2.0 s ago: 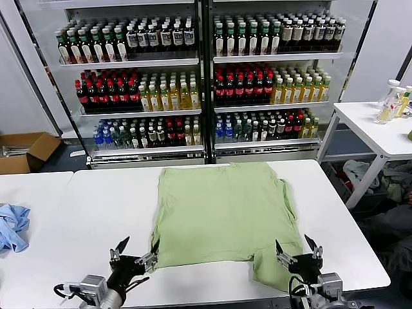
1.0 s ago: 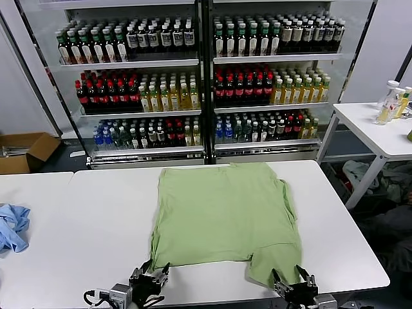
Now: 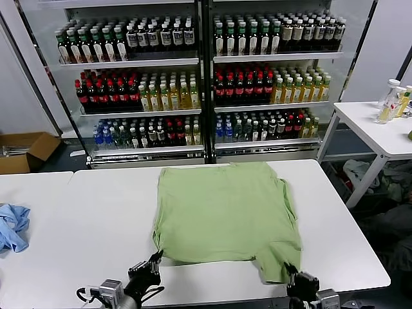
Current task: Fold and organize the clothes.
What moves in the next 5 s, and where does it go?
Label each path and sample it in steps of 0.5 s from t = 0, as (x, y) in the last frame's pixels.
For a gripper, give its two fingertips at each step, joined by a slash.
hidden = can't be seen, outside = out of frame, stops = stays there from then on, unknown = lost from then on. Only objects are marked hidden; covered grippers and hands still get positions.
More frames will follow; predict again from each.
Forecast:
green polo shirt: (227, 217) (224, 207) (223, 201) (223, 199) (223, 198) (223, 198) (223, 198) (222, 199) (227, 209) (227, 219) (227, 229)
robot's left gripper: (162, 248)/(163, 248) (161, 233)/(162, 233) (162, 221)/(163, 221) (163, 210)/(164, 210) (156, 211)/(167, 211) (145, 223)/(168, 222) (149, 223)/(163, 223) (159, 227)/(161, 227) (158, 239)/(160, 239) (153, 266)/(155, 266) (138, 254)/(154, 255)
robot's right gripper: (290, 248)/(288, 249) (290, 218)/(289, 218) (283, 200)/(281, 201) (278, 195)/(274, 197) (284, 197)/(267, 204) (299, 210)/(275, 217) (290, 221)/(278, 224) (284, 227)/(282, 228) (292, 241)/(290, 242) (299, 254)/(295, 256) (310, 226)/(289, 233)

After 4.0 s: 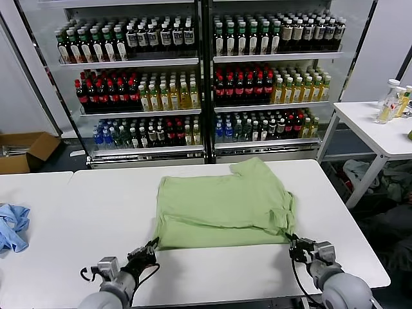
green polo shirt: (227, 209) (227, 219) (227, 229) (227, 235) (227, 235) (227, 235) (227, 235) (227, 235) (227, 235) (228, 237) (228, 246)
robot's left gripper: (158, 239)/(160, 239) (153, 266)/(155, 266) (138, 254)/(154, 255) (135, 223)/(159, 223) (149, 203)/(171, 204) (149, 196)/(170, 197) (156, 202)/(168, 202) (161, 204)/(163, 204) (159, 200)/(161, 199) (157, 205)/(159, 205) (160, 222)/(162, 222)
robot's right gripper: (292, 241)/(290, 242) (299, 254)/(295, 256) (310, 226)/(289, 233) (297, 194)/(274, 200) (286, 179)/(265, 183) (276, 178)/(256, 181) (267, 185)/(256, 186) (259, 189)/(258, 189) (264, 180)/(262, 180) (276, 188)/(274, 188) (287, 216)/(286, 216)

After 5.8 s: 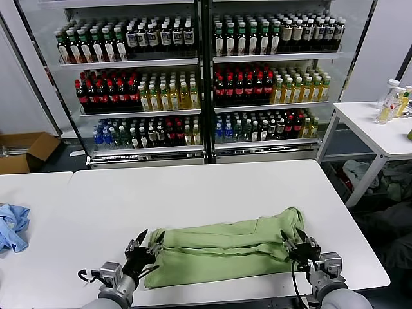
green polo shirt: (228, 251) (228, 251) (221, 251) (209, 250) (148, 243) (154, 243) (164, 244) (170, 245) stops
robot's left gripper: (149, 230)/(165, 232) (147, 240)/(170, 240) (157, 247)/(165, 246) (135, 241)/(137, 241) (68, 215)/(69, 214) (122, 208)/(123, 207) (170, 213)/(171, 213) (188, 223)/(196, 221) (154, 224)/(174, 222) (129, 230)/(151, 227) (137, 235)/(152, 230)
robot's right gripper: (299, 231)/(279, 233) (303, 232)/(277, 235) (307, 230)/(280, 233) (307, 222)/(280, 225) (307, 217)/(281, 221) (310, 216)/(283, 221) (311, 216)/(285, 220) (308, 216)/(282, 220) (308, 215)/(282, 220) (311, 216)/(284, 221) (314, 215)/(286, 220)

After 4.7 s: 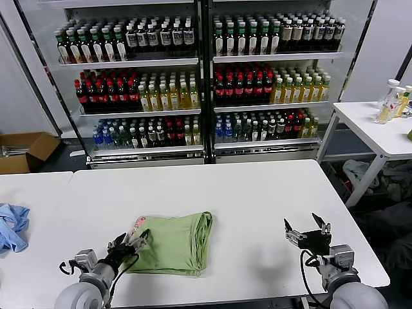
green polo shirt: (169, 245) (171, 245) (173, 245) (130, 237) (61, 218) (98, 229) (142, 234) (158, 238) (158, 238) (157, 238) (160, 236)
robot's left gripper: (128, 232)/(150, 228) (142, 236)/(151, 232) (149, 233)/(150, 232) (104, 221)/(105, 220) (56, 193)/(58, 192) (121, 217)/(123, 217) (173, 224)/(177, 224) (169, 211)/(187, 212) (106, 211)/(131, 206) (81, 212)/(108, 206) (78, 214)/(104, 207)
robot's right gripper: (312, 216)/(285, 221) (315, 215)/(287, 220) (317, 214)/(289, 218) (314, 212)/(286, 216) (313, 210)/(285, 214) (317, 212)/(289, 216) (314, 212)/(286, 216) (296, 211)/(269, 215) (235, 218)/(211, 223) (203, 222)/(181, 226) (196, 219)/(187, 221)

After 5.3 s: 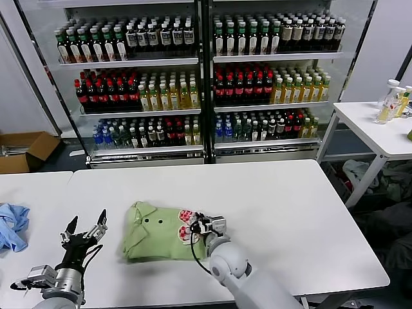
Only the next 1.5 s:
green polo shirt: (165, 234) (192, 216) (203, 209) (203, 209)
robot's left gripper: (79, 215)/(105, 208) (83, 216)/(110, 210) (94, 215)/(121, 211) (103, 215)/(131, 213)
robot's right gripper: (198, 214)/(196, 214) (223, 189)/(221, 189) (253, 176)/(240, 180) (294, 196)/(268, 202)

